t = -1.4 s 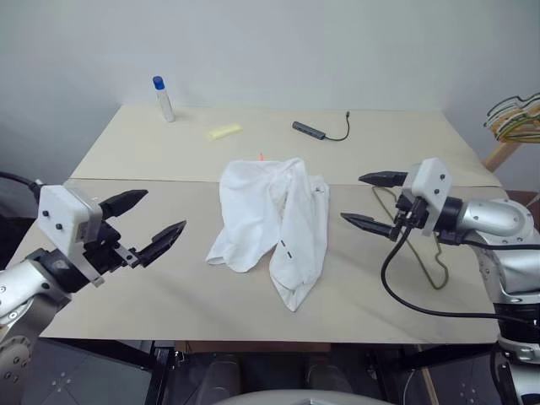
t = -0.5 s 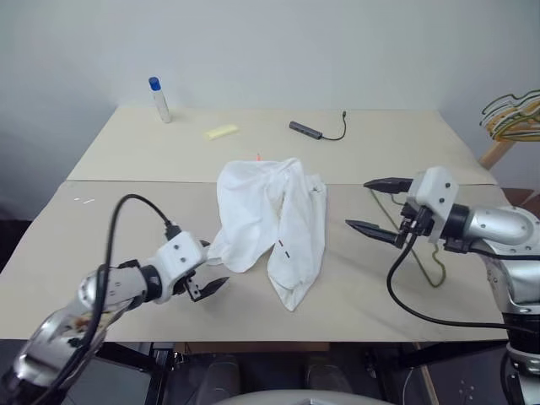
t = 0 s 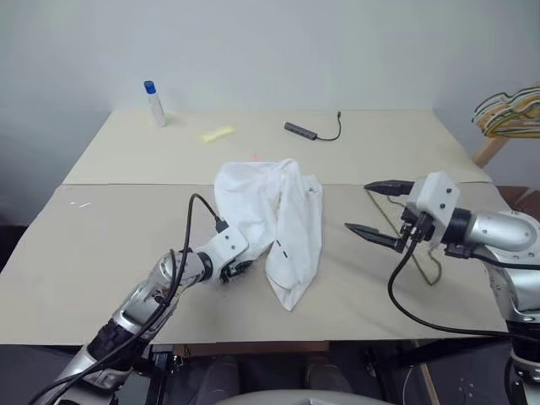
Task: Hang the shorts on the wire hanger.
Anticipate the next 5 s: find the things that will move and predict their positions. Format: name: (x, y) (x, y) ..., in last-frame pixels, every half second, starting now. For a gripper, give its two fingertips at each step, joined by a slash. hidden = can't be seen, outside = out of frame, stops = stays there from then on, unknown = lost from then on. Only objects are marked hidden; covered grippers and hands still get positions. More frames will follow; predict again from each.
white shorts: (268, 223) (260, 220) (253, 218) (245, 216) (236, 218) (225, 219) (208, 222) (199, 225) (191, 230) (192, 231) (242, 219)
green wire hanger: (409, 225) (409, 225) (409, 225) (408, 225) (399, 222) (391, 219) (389, 219) (390, 219) (382, 216) (382, 216) (367, 212)
left gripper: (232, 249)/(252, 262) (214, 224)/(234, 247) (196, 200)/(216, 232) (232, 198)/(247, 239) (267, 239)/(278, 261) (275, 265)/(281, 272) (221, 267)/(223, 271) (201, 269)/(201, 275) (200, 279)/(200, 286) (197, 281)/(200, 287) (199, 245)/(200, 250)
right gripper: (364, 186)/(344, 224) (360, 199)/(346, 238) (357, 212)/(348, 253) (354, 222)/(350, 264) (358, 223)/(352, 266) (358, 222)/(351, 265) (339, 214)/(333, 252) (285, 201)/(290, 229) (267, 209)/(277, 227) (275, 210)/(278, 215) (318, 238)/(321, 243)

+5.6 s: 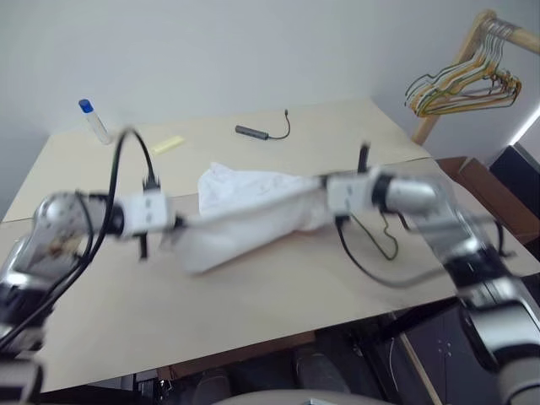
white shorts: (251, 213) (224, 42) (235, 186) (237, 229) (243, 252) (247, 261) (245, 261) (242, 261) (242, 261) (229, 269) (229, 268)
green wire hanger: (365, 211) (371, 208) (356, 205) (369, 212) (376, 214) (377, 215) (374, 214) (371, 211) (353, 150) (315, 147) (310, 154)
left gripper: (186, 221)/(186, 225) outside (171, 190)/(170, 195) (176, 294)/(177, 301) (202, 323)/(203, 337) (209, 296)/(208, 330) (218, 197)/(229, 225) (249, 183)/(261, 208) (252, 138)/(267, 159) (255, 165)/(263, 183) (254, 181)/(257, 194)
right gripper: (317, 180)/(318, 185) (312, 36)/(315, 40) (301, 199)/(305, 206) (310, 238)/(315, 244) (330, 254)/(334, 268) (352, 270)/(353, 302) (405, 221)/(392, 238) (402, 239)/(405, 248) (406, 175)/(406, 183) (381, 143)/(378, 148) (369, 156)/(366, 167)

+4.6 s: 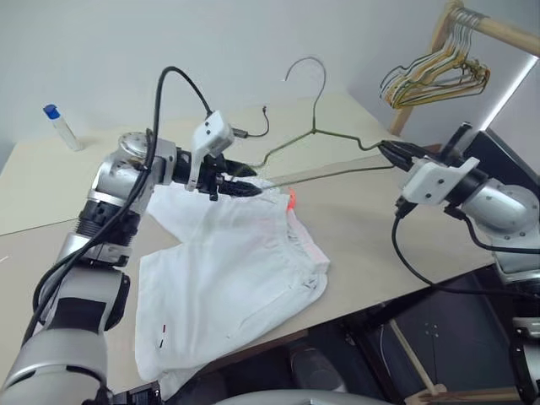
white shorts: (226, 269) (229, 268) (232, 266) (236, 264) (239, 262) (239, 262) (241, 260) (243, 258) (245, 253) (242, 244) (235, 250)
green wire hanger: (313, 147) (309, 156) (305, 166) (322, 167) (349, 176) (374, 229) (356, 221) (343, 209) (327, 190) (300, 157) (277, 162)
left gripper: (257, 174)/(262, 192) (253, 183)/(256, 195) (248, 192)/(249, 198) (242, 184)/(244, 199) (231, 172)/(237, 203) (224, 181)/(232, 220) (224, 183)/(231, 222) (225, 182)/(232, 221) (222, 168)/(229, 209) (212, 121)/(221, 166) (228, 166)/(230, 185)
right gripper: (381, 141)/(377, 146) (367, 159)/(363, 172) (353, 178)/(350, 199) (355, 193)/(352, 208) (373, 220)/(371, 224) (376, 271)/(375, 275) (363, 264)/(361, 268) (353, 252)/(351, 256) (344, 232)/(342, 236) (339, 190)/(337, 194) (323, 192)/(321, 197)

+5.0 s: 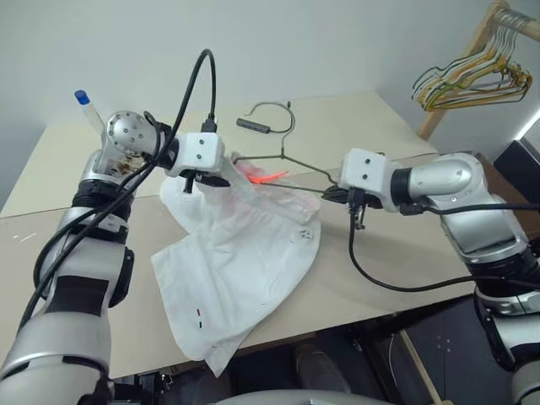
white shorts: (235, 250) (231, 250) (227, 250) (225, 251) (225, 251) (225, 251) (222, 251) (229, 251) (256, 251) stops
green wire hanger: (277, 162) (273, 153) (268, 144) (260, 142) (256, 148) (256, 148) (256, 148) (253, 153) (239, 175) (235, 179) (234, 185)
left gripper: (228, 166)/(230, 185) (223, 169)/(226, 182) (219, 172)/(221, 178) (212, 176)/(215, 180) (210, 181)/(213, 185) (210, 181)/(213, 185) (210, 181)/(213, 185) (207, 184)/(210, 188) (196, 196)/(199, 200) stops
right gripper: (323, 192)/(321, 197) (316, 199)/(306, 207) (310, 205)/(291, 216) (303, 213)/(298, 216) (308, 210)/(302, 215) (305, 212)/(291, 222) (284, 216)/(278, 219) (295, 211)/(292, 215) (332, 197)/(330, 201) stops

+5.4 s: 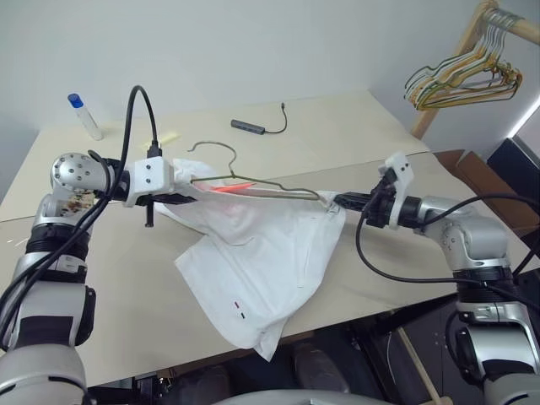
white shorts: (256, 252) (256, 252) (253, 253) (260, 251) (268, 248) (274, 246) (278, 251) (316, 238) (432, 201) (498, 194) (515, 195)
green wire hanger: (234, 181) (234, 182) (230, 193) (246, 188) (258, 183) (269, 180) (282, 177) (366, 178) (523, 156) hidden hidden
left gripper: (195, 197)/(197, 201) (193, 192)/(196, 197) (196, 202)/(197, 206) (206, 198)/(207, 202) (215, 193)/(216, 198) (224, 191)/(225, 195) (232, 167)/(233, 194) (213, 73)/(235, 108) (281, 68)/(302, 92) (279, 61)/(302, 86) (271, 57)/(296, 82)
right gripper: (335, 197)/(333, 201) (333, 197)/(332, 201) (327, 191)/(326, 194) (322, 189)/(318, 196) (315, 187)/(308, 199) (307, 192)/(302, 199) (317, 205)/(313, 211) (373, 214)/(371, 219) (493, 197)/(491, 202) outside outside

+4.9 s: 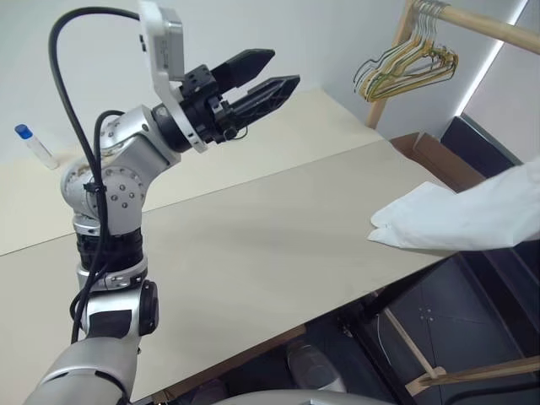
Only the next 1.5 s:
white shorts: (515, 194) (515, 197) (516, 200) (523, 207)
left gripper: (275, 52)/(300, 77) (255, 77)/(279, 103) (234, 102)/(258, 129) (208, 153)/(230, 181)

